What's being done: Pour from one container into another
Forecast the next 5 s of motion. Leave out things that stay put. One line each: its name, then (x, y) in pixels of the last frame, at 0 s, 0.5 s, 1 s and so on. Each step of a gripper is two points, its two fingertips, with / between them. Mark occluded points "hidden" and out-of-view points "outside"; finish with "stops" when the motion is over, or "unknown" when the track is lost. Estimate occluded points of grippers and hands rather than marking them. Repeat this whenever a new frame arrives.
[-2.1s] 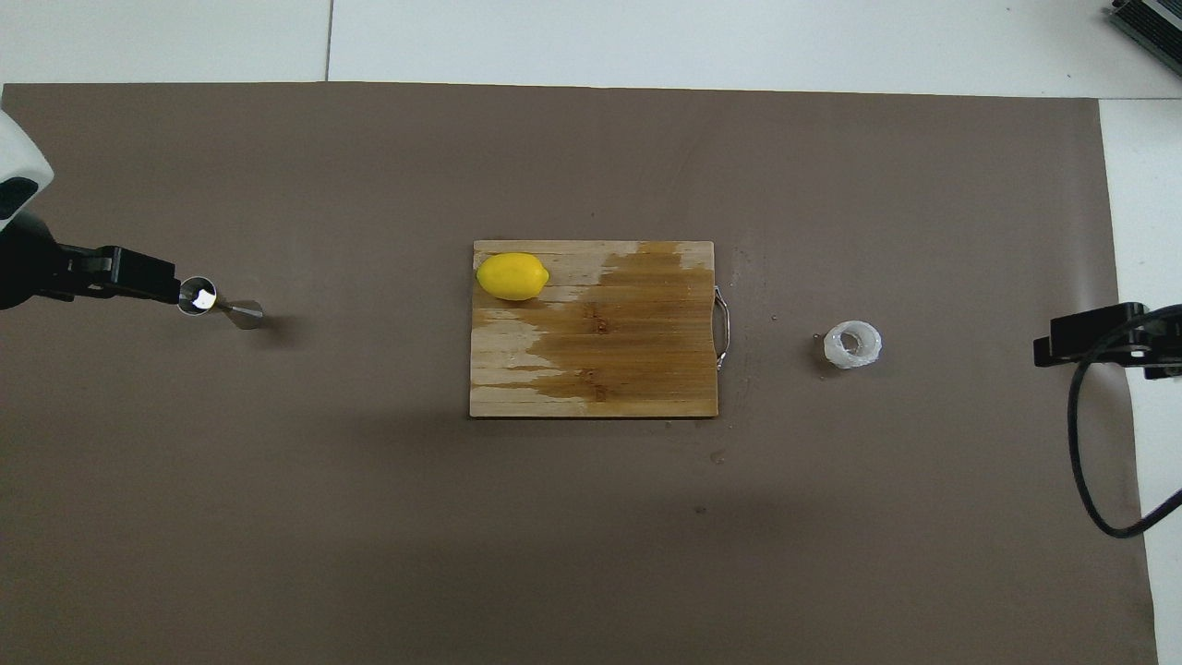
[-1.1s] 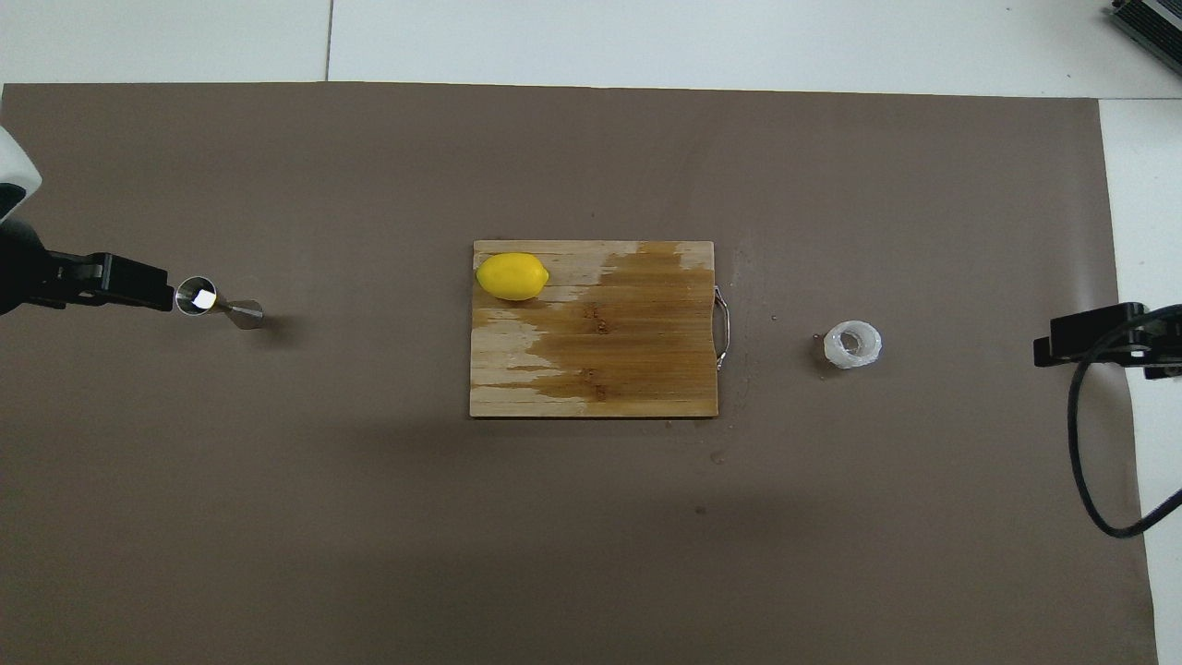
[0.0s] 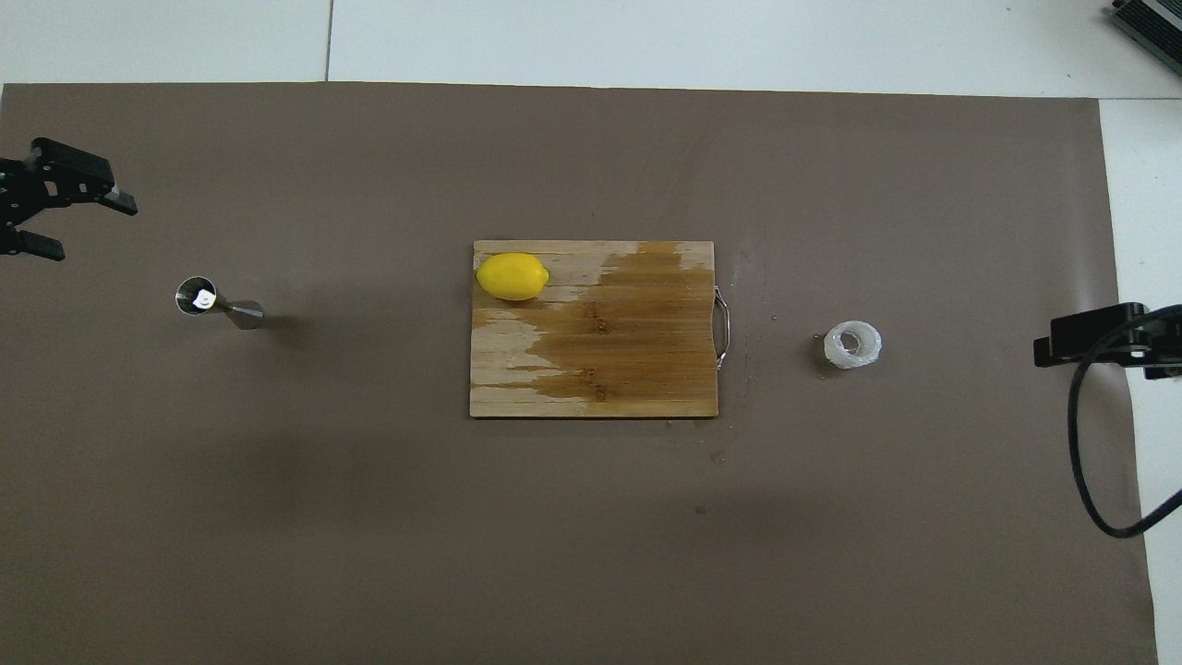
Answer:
steel jigger: (220, 303) (220, 303) (220, 303) (220, 303) (220, 303) (220, 303) (220, 303) (220, 303) (216, 302) (204, 295) (253, 278)
robot's left gripper: (128, 210)/(56, 248) (97, 187)/(67, 259) (78, 181)/(81, 255) (118, 208)/(130, 274) (154, 236)/(161, 298) (181, 269)/(184, 331) (213, 285)/(217, 349) (219, 281)/(227, 345) (228, 293)/(234, 323) (206, 289)/(210, 304) (244, 275)/(247, 290)

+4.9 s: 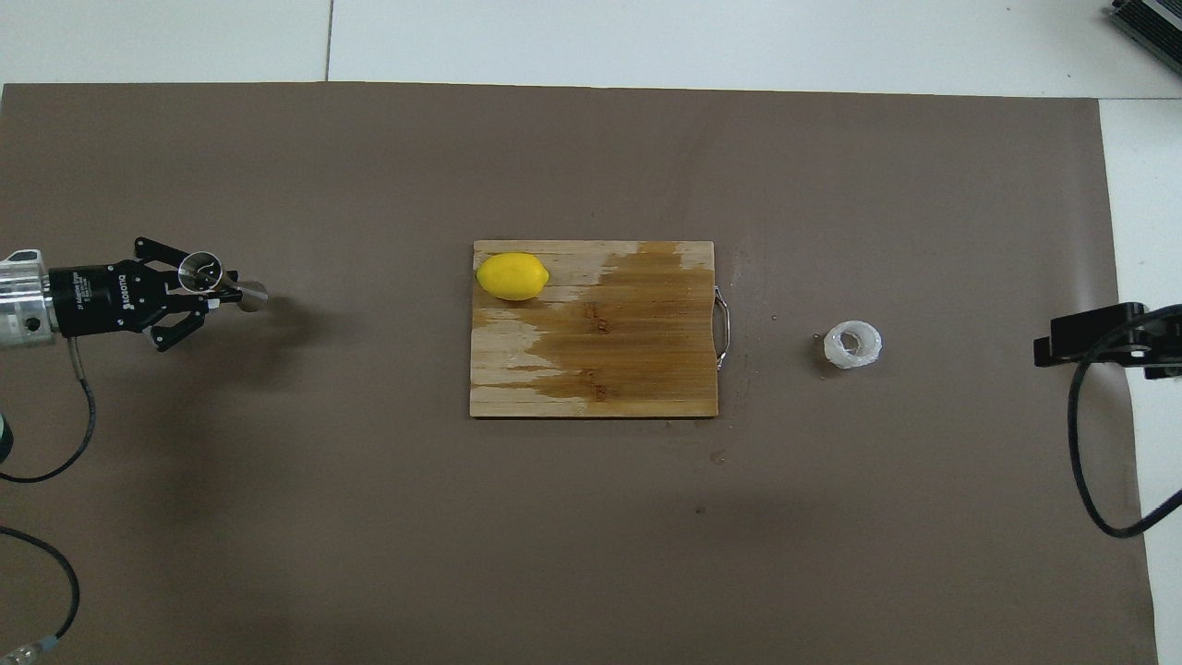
steel jigger: (222, 283) (377, 259) (493, 261) (567, 276) (588, 295) (588, 314) stops
robot's left gripper: (226, 277)/(230, 292) (375, 254)/(377, 271) (498, 254)/(501, 271) (559, 264)/(565, 280) (590, 293)/(596, 308) (581, 305)/(587, 319) (564, 283)/(592, 338) (555, 278)/(573, 344) (495, 239)/(503, 309) (431, 247)/(406, 309) (298, 207)/(237, 255)
robot's right gripper: (1147, 364)/(1043, 352) (1147, 364)/(1043, 352) (1147, 364)/(1043, 352) (1147, 364)/(1043, 352) (1147, 364)/(1043, 352) (1148, 364)/(1043, 352) (1147, 364)/(1043, 352) (1148, 364)/(1043, 352) (1147, 369)/(1043, 357) (1161, 395)/(1059, 400) (1133, 341)/(1071, 400)

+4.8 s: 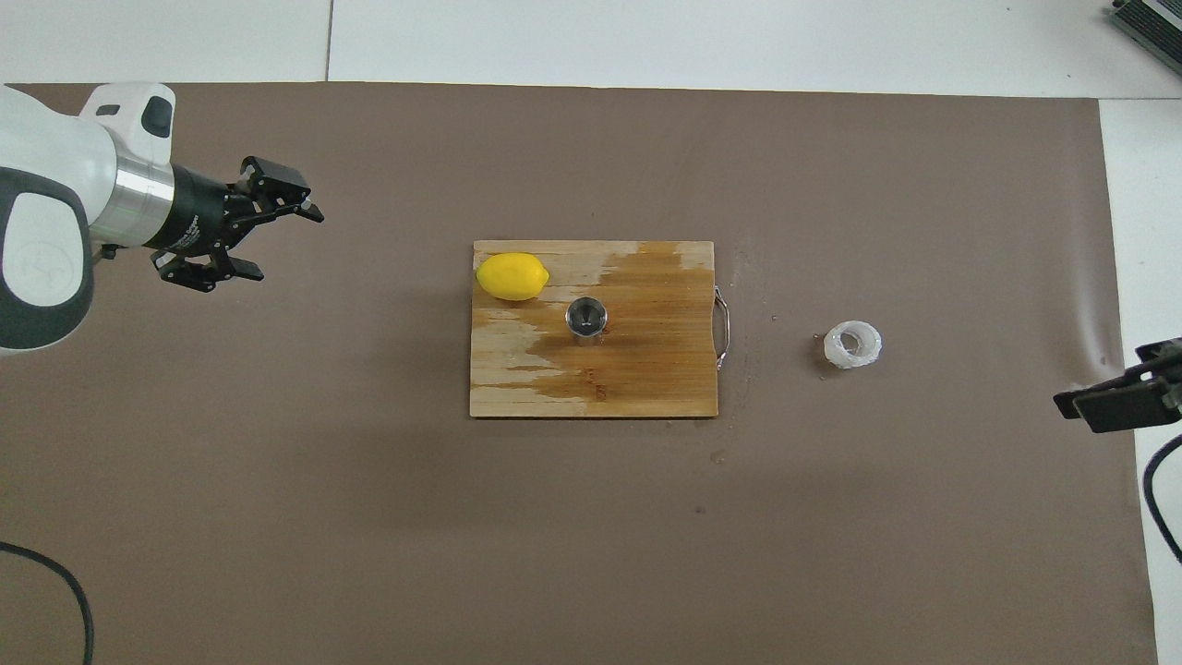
small translucent plastic cup: (851, 345) (851, 345) (851, 345) (851, 345) (851, 345) (851, 345) (846, 336) (786, 283) (671, 296) (618, 307) (627, 308)
robot's left gripper: (327, 220)/(279, 277) (266, 222)/(188, 247) (134, 270)/(39, 279) (113, 300)/(13, 308) (114, 309)/(14, 317) (107, 313)/(6, 316) stops
robot's right gripper: (1146, 361)/(1066, 404) (1090, 326)/(1059, 401) (980, 312)/(976, 382) (906, 314)/(902, 377) (858, 307)/(849, 369) (834, 316)/(826, 378) (815, 321)/(812, 345) (748, 272)/(744, 289) (619, 272)/(613, 291) (611, 294)/(609, 312) (636, 283)/(636, 302)

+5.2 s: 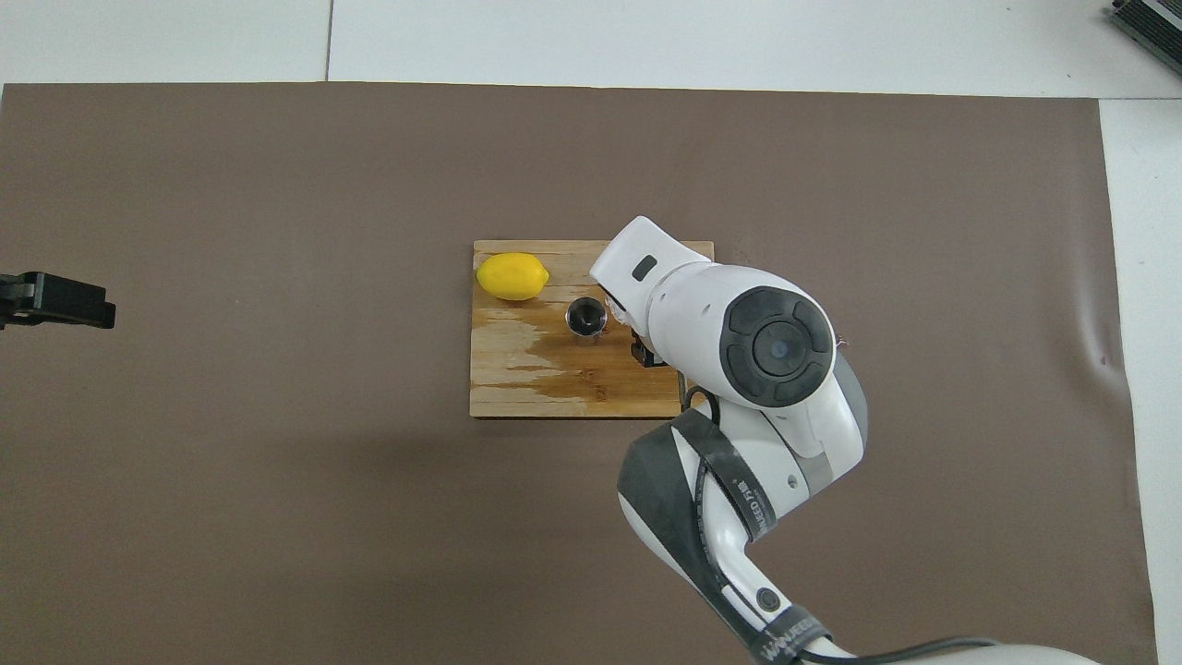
small translucent plastic cup: (628, 307) hidden hidden (637, 290) (635, 288) hidden (720, 251) (786, 261) (848, 292) (849, 321) (839, 323)
robot's right gripper: (632, 279)/(633, 298) (632, 277)/(636, 296) (627, 277)/(632, 295) (617, 278)/(623, 296) (617, 275)/(624, 293) (636, 275)/(635, 295) (689, 251)/(684, 271) (768, 248)/(762, 266) (822, 282)/(818, 300) (814, 306)/(809, 322) (813, 304)/(805, 330)

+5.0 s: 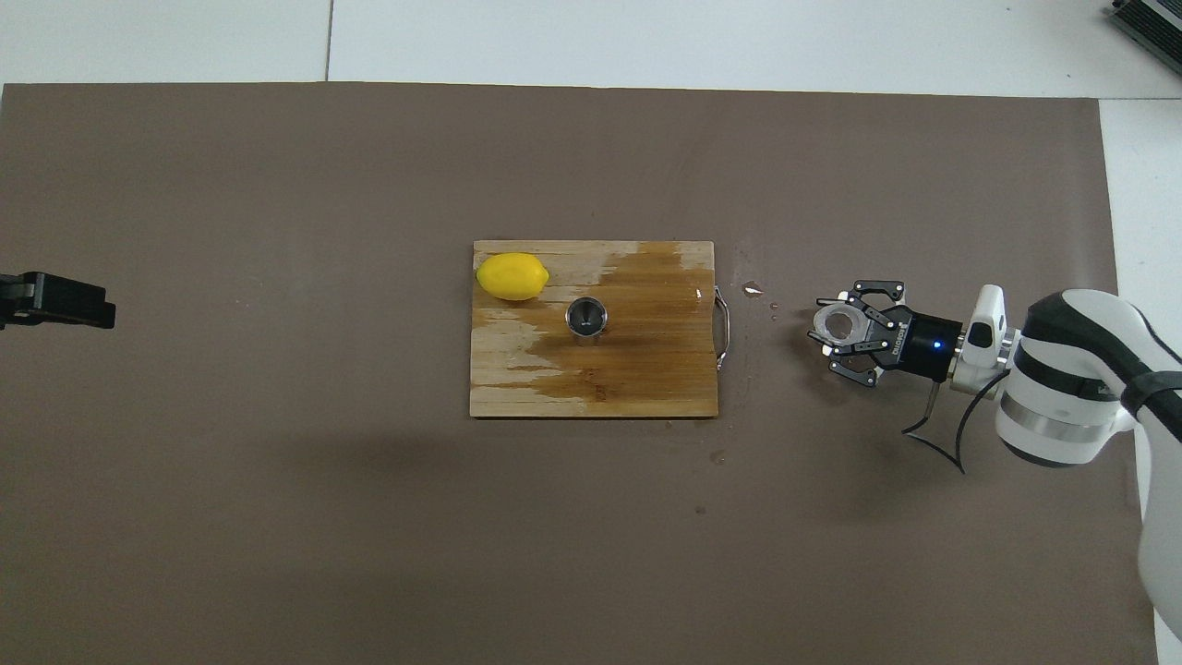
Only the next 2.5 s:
robot's right gripper: (814, 301)/(805, 331) (837, 271)/(823, 336) (884, 286)/(877, 355) (912, 302)/(889, 361) (919, 314)/(876, 357) (897, 337)/(828, 357)

